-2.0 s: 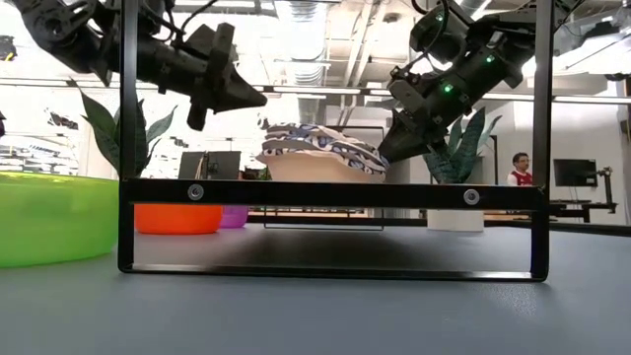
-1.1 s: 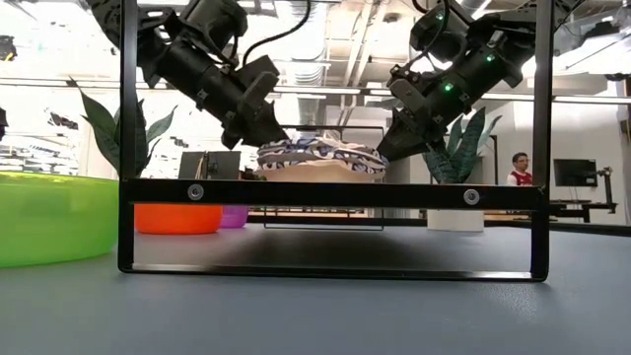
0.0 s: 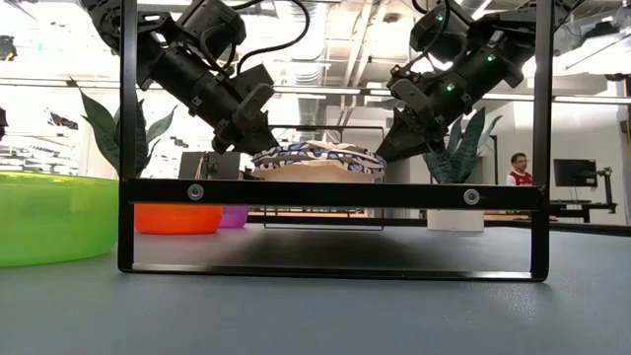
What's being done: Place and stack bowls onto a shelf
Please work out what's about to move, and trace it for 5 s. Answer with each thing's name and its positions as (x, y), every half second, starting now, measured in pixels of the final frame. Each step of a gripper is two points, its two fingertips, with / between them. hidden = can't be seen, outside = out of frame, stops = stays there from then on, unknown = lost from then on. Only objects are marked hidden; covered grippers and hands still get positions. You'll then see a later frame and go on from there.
robot's left gripper: (283, 166)/(283, 166) (282, 167)/(282, 167) (298, 142)/(298, 142) (254, 71)/(257, 65) (152, 39)/(151, 17) (139, 67)/(139, 50) (111, 104)/(112, 88) (105, 108)/(106, 93) (112, 109)/(114, 95) (116, 109)/(119, 96) (117, 109)/(120, 97)
robot's right gripper: (374, 161)/(378, 165) (374, 161)/(378, 164) (362, 143)/(366, 146) (365, 104)/(369, 109) (314, 25)/(319, 38) (223, 38)/(230, 51) (166, 73)/(174, 82) (161, 155)/(167, 158) (174, 172)/(178, 169) (185, 210)/(187, 204) (175, 175)/(180, 170)

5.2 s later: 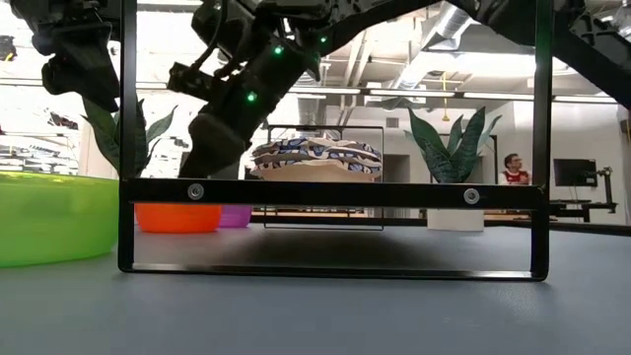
orange plastic bowl: (177, 212) (177, 212) (189, 211) (184, 167) (243, 90) (353, 35) (430, 13) (400, 103) (362, 138) (346, 155) (348, 156)
robot's left gripper: (117, 109)/(120, 97) (119, 109)/(122, 97) (119, 109)/(122, 97) (119, 109)/(122, 97) (120, 109)/(123, 97) (129, 108)/(134, 98) (140, 102)/(145, 93) (145, 99)/(147, 92) (146, 99)/(149, 92) (153, 95)/(155, 88) (182, 134)/(178, 137)
robot's right gripper: (180, 181)/(186, 176) (187, 209)/(190, 201) (194, 211)/(195, 205) (187, 195)/(187, 194) (229, 62)/(229, 62) outside outside (446, 99)/(445, 99) (402, 155)/(400, 155) (412, 161)/(390, 160) (422, 153)/(384, 156)

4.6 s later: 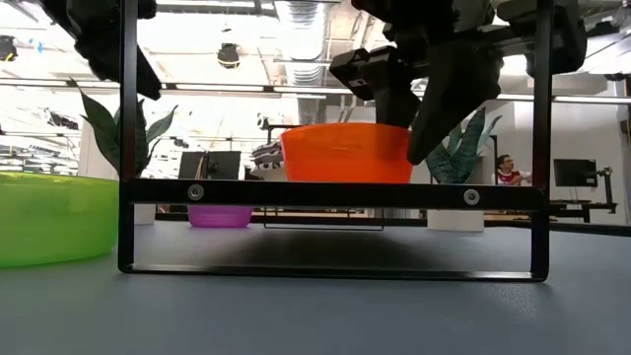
purple plastic bowl: (220, 210) (220, 210) (220, 210) (214, 209) (199, 203) (199, 161) (184, 71) (172, 0) hidden hidden hidden
black metal shelf: (334, 138) (334, 138) (317, 138) (310, 138) stops
robot's left gripper: (161, 98)/(162, 90) (194, 146)/(187, 146) (208, 184)/(200, 187) (200, 220)/(196, 223) (198, 209)/(198, 209) (202, 159)/(202, 159) outside outside outside outside outside
robot's right gripper: (416, 160)/(387, 159) (428, 151)/(389, 155) (431, 142)/(395, 150) (433, 138)/(397, 148) (413, 112)/(377, 122) (376, 69)/(357, 77) outside outside outside outside outside

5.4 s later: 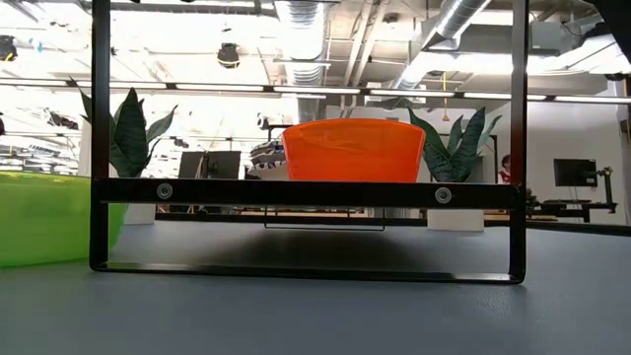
purple plastic bowl: hidden hidden hidden (299, 24) (392, 36) (442, 17) (432, 57) (384, 61) (368, 62) (360, 84) (368, 89)
robot's left gripper: outside outside outside outside outside outside outside outside outside (257, 2)/outside (257, 2)/outside
robot's right gripper: outside outside outside outside (425, 7)/(424, 8) outside (489, 46)/(488, 46) (446, 70)/(445, 70) (432, 75)/(430, 74) (414, 100)/(412, 99) (433, 106)/(431, 106)

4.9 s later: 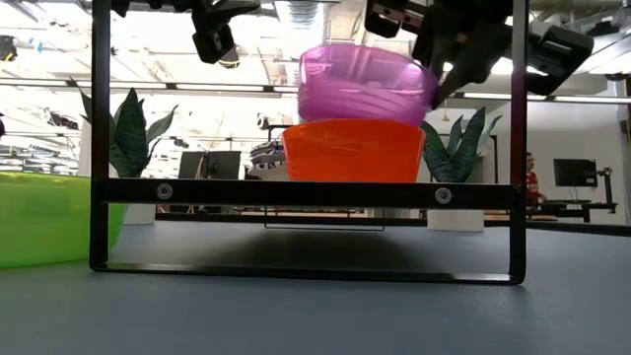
purple plastic bowl: (368, 88) (367, 98) (356, 129) (349, 147) stops
robot's left gripper: (257, 2)/outside (257, 2)/outside (257, 2)/outside (216, 42)/(213, 10) (81, 129)/(74, 109) (28, 173)/(27, 164) outside outside outside outside outside
robot's right gripper: (430, 103)/(428, 102) (434, 106)/(427, 103) (419, 107)/(401, 101) (413, 71)/(374, 67) (433, 65)/(397, 78) (432, 66)/(401, 80) (435, 69)/(404, 83) (438, 72)/(406, 85) (445, 75)/(412, 88) (437, 79)/(407, 90) outside/(329, 0)

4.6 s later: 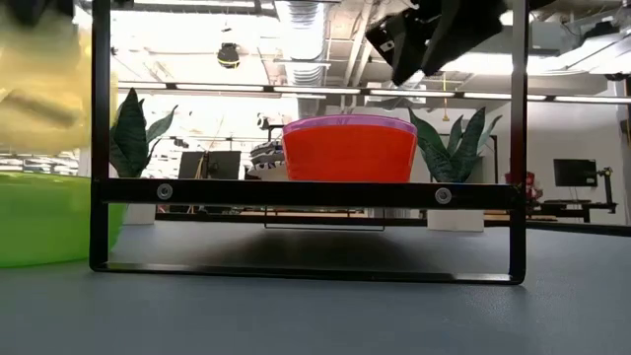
robot's left gripper: (23, 29)/(23, 29) outside outside outside outside outside outside outside outside outside outside
robot's right gripper: (425, 73)/(396, 84) outside outside outside outside outside outside outside outside outside outside

